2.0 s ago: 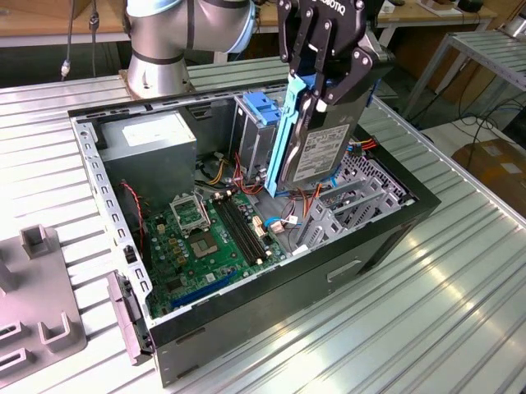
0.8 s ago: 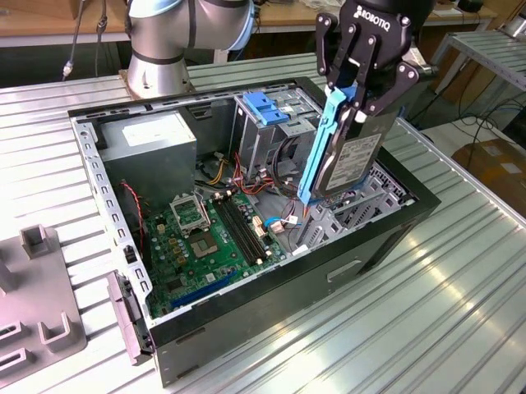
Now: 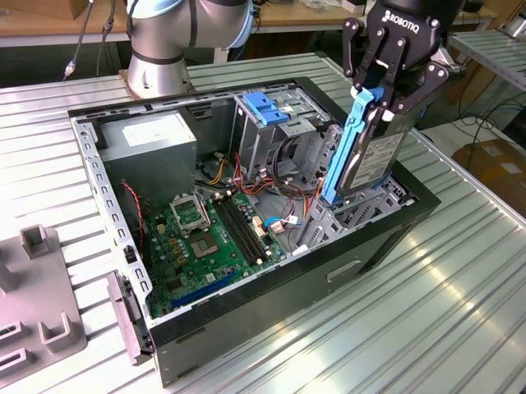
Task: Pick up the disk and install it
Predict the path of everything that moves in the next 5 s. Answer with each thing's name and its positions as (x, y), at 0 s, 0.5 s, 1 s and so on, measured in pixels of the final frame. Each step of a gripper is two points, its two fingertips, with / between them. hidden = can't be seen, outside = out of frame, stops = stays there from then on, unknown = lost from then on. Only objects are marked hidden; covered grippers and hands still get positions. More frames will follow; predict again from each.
hard disk in blue caddy: (376, 144) (377, 144) (378, 144) (379, 145) (378, 147) (376, 150) (375, 151) (375, 152) (374, 154) (373, 156) (371, 158)
gripper: (357, 119)/(373, 132) (365, 119)/(381, 131) (364, 119)/(380, 132) (364, 121)/(379, 134) (363, 122)/(379, 135) (361, 126)/(377, 139) (361, 128)/(376, 142) (360, 128)/(375, 141) (362, 128)/(377, 142) (361, 130)/(376, 144) (360, 133)/(375, 147)

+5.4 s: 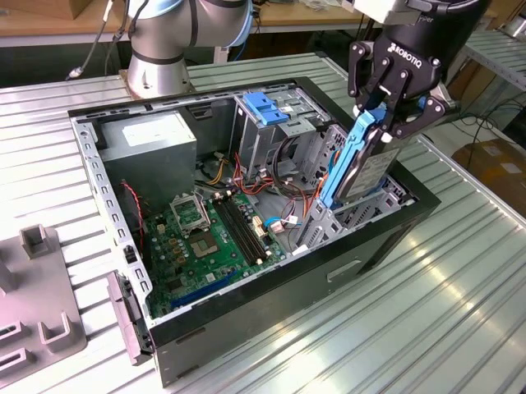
hard disk in blue caddy: (371, 159) (370, 161) (369, 162) (368, 163) (368, 163) (367, 165) (366, 167) (364, 169) (362, 171) (361, 172) (360, 174)
gripper: (360, 135)/(374, 148) (359, 136)/(374, 150) (358, 139)/(373, 152) (358, 139)/(373, 152) (358, 139)/(373, 153) (358, 140)/(372, 154) (357, 142)/(371, 155) (356, 143)/(371, 157) (355, 146)/(369, 160) (354, 148)/(367, 162) (352, 151)/(366, 164)

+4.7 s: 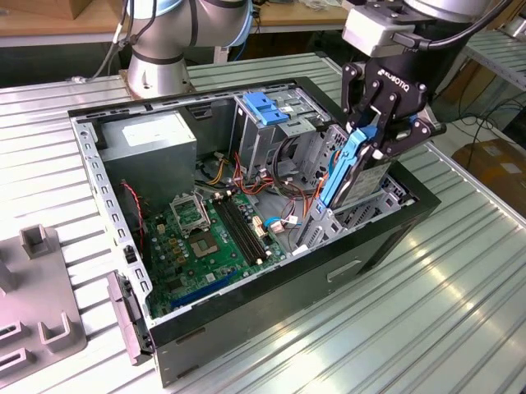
hard disk in blue caddy: (361, 173) (359, 175) (358, 177) (357, 179) (356, 180) (354, 181) (353, 183) (353, 184) (351, 186) (349, 189) (348, 190)
gripper: (353, 149)/(367, 163) (352, 152)/(365, 165) (351, 154)/(364, 167) (350, 156)/(363, 169) (349, 158)/(362, 171) (348, 159)/(361, 173) (347, 161)/(360, 174) (346, 163)/(359, 176) (345, 165)/(358, 178) (344, 168)/(356, 181) (342, 170)/(355, 184)

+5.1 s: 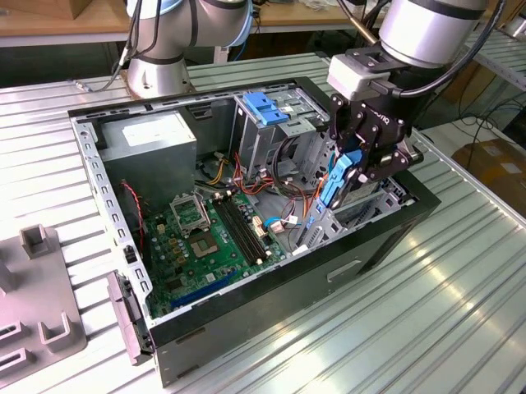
hard disk in blue caddy: (348, 190) (346, 193) (343, 198) (338, 211) (334, 218) stops
gripper: (342, 171)/(354, 184) (341, 173)/(353, 186) (339, 176)/(351, 189) (338, 174)/(353, 191) (339, 177)/(351, 189) (343, 182)/(346, 185) (345, 183)/(345, 184) (347, 182)/(348, 183) (355, 179)/(356, 180) (362, 176)/(363, 177) (366, 174)/(366, 175)

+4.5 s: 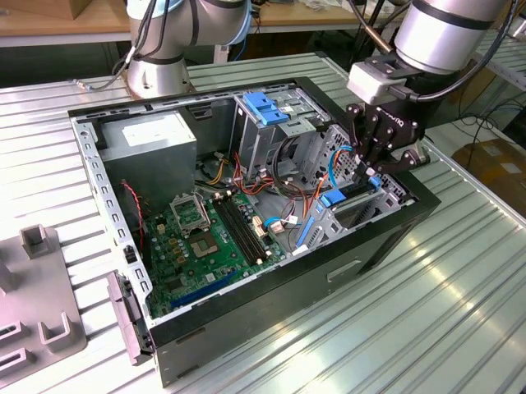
gripper: (362, 176)/(363, 177) (366, 174)/(366, 175) (379, 167)/(380, 168) (380, 162)/(381, 163) (382, 161)/(383, 162) (383, 161)/(384, 161) (376, 149)/(376, 149) (373, 145)/(373, 146) (373, 144)/(373, 144) (374, 143)/(375, 144) (374, 144)/(380, 146)

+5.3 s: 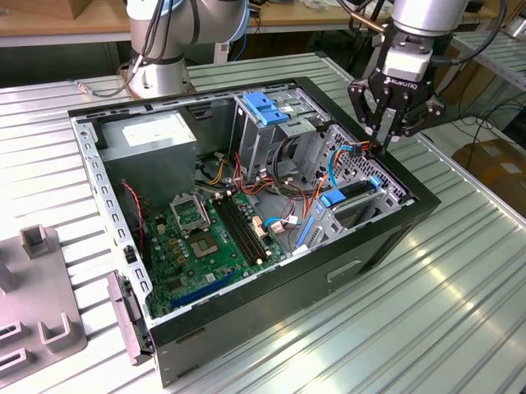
gripper: (374, 145)/(385, 148) (375, 146)/(391, 150) (376, 145)/(392, 147) (376, 143)/(392, 144) (372, 139)/(387, 139) (368, 137)/(383, 135) (368, 137)/(382, 135) (370, 138)/(384, 136) (369, 139)/(384, 137) (375, 139)/(378, 138) (376, 139)/(380, 138)

